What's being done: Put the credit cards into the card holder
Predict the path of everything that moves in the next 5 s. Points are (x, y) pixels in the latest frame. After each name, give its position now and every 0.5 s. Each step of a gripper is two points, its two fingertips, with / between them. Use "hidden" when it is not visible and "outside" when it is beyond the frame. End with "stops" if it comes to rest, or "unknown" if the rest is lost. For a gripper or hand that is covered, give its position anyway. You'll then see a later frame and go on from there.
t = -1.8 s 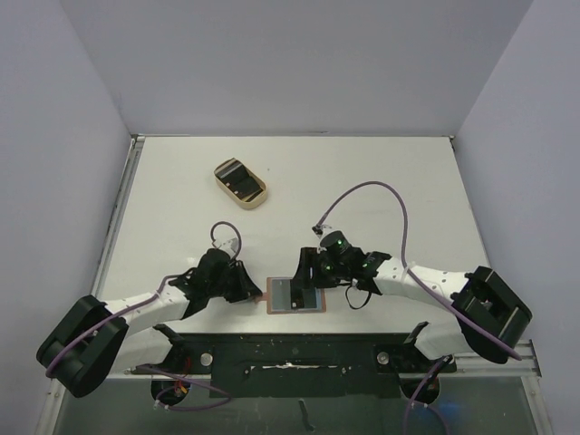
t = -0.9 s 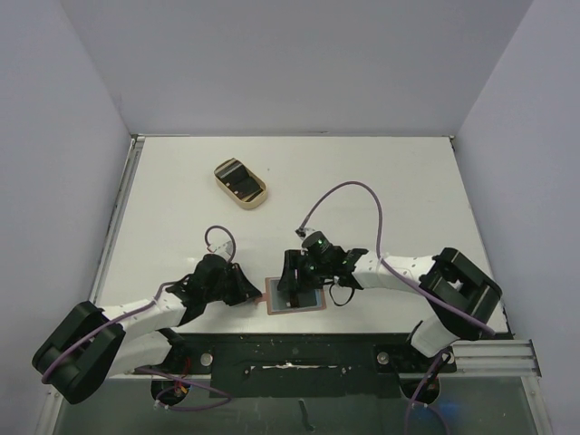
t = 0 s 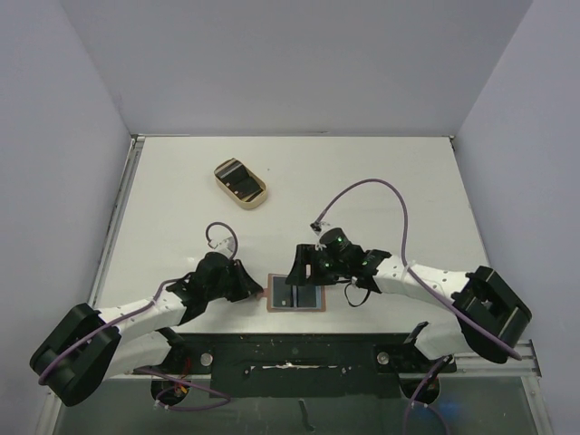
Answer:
robot's left gripper: (262, 289)/(262, 289) (262, 289)/(262, 289) (263, 290)/(263, 290) (265, 291)/(265, 291) (267, 291)/(267, 291) (268, 285)/(271, 285) (269, 285)/(272, 284) (281, 281)/(283, 281) (281, 280)/(281, 280) (276, 284)/(276, 284) (276, 286)/(276, 286)
robot's right gripper: (287, 281)/(304, 281) (302, 285)/(326, 288) (300, 285)/(323, 289) (293, 278)/(312, 282) (293, 277)/(308, 280) (299, 279)/(303, 280) (303, 282)/(303, 282) (307, 283)/(309, 284) (307, 282)/(316, 284) (297, 283)/(312, 287) (289, 280)/(302, 283)

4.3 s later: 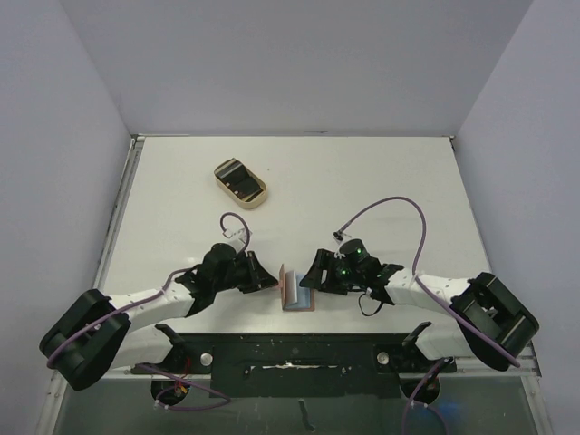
robot's left gripper: (277, 282)/(277, 282) (276, 285)/(276, 285) (278, 286)/(278, 286) (282, 282)/(282, 282) (292, 281)/(292, 281) (278, 290)/(278, 290) stops
robot's right gripper: (301, 284)/(316, 288) (294, 282)/(308, 286) (284, 276)/(295, 280) (280, 267)/(289, 273) (280, 267)/(288, 272) (299, 264)/(318, 268) (314, 283)/(337, 289) (307, 282)/(328, 287) (297, 277)/(315, 281) (288, 276)/(305, 278) (291, 281)/(300, 282)

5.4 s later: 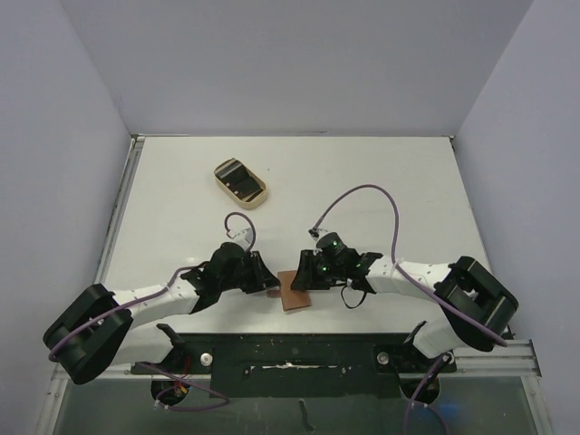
robot's left gripper: (278, 283)/(279, 283) (266, 279)/(268, 279) (267, 292)/(267, 292) (273, 288)/(273, 288) (274, 288)/(274, 288) (276, 288)/(276, 288) (276, 288)/(276, 288) (276, 289)/(276, 289) (276, 289)/(276, 289) (277, 289)/(277, 289) (272, 282)/(274, 281)
robot's right gripper: (292, 287)/(299, 287) (291, 288)/(297, 288) (292, 288)/(296, 288) (282, 283)/(286, 282) (273, 287)/(278, 286) (274, 288)/(279, 287) (278, 289)/(286, 289) (279, 288)/(283, 288) (278, 289)/(284, 289) (281, 290)/(281, 290) (284, 289)/(284, 289)

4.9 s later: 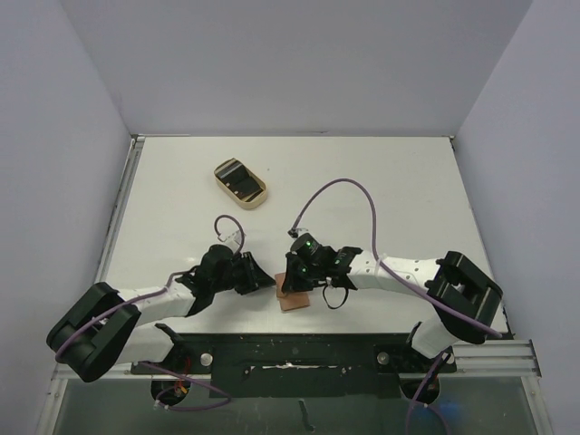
robot's left gripper: (273, 283)/(275, 282) (275, 282)/(278, 281) (281, 280)/(281, 280) stops

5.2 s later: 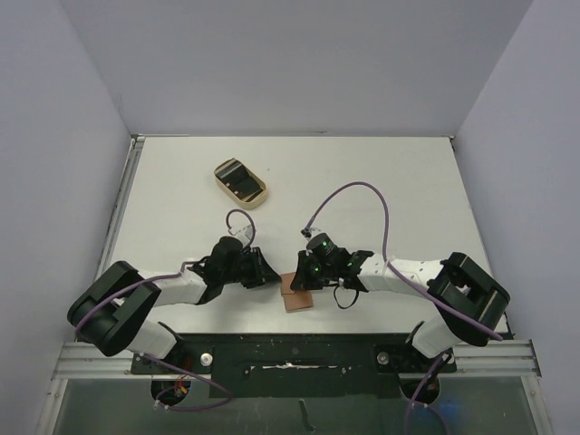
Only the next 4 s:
robot's left gripper: (278, 279)/(280, 279) (289, 277)/(289, 277) (292, 289)/(292, 289) (292, 289)/(292, 289) (279, 275)/(283, 275) (255, 257)/(275, 257) (243, 257)/(264, 256) (230, 240)/(252, 240) (226, 234)/(248, 234)
robot's right gripper: (293, 286)/(293, 286) (293, 286)/(293, 286) (294, 286)/(294, 286) (294, 286)/(294, 286) (298, 282)/(301, 282) (290, 282)/(292, 281) (297, 283)/(301, 283) (307, 249)/(337, 250) (329, 230)/(360, 234)

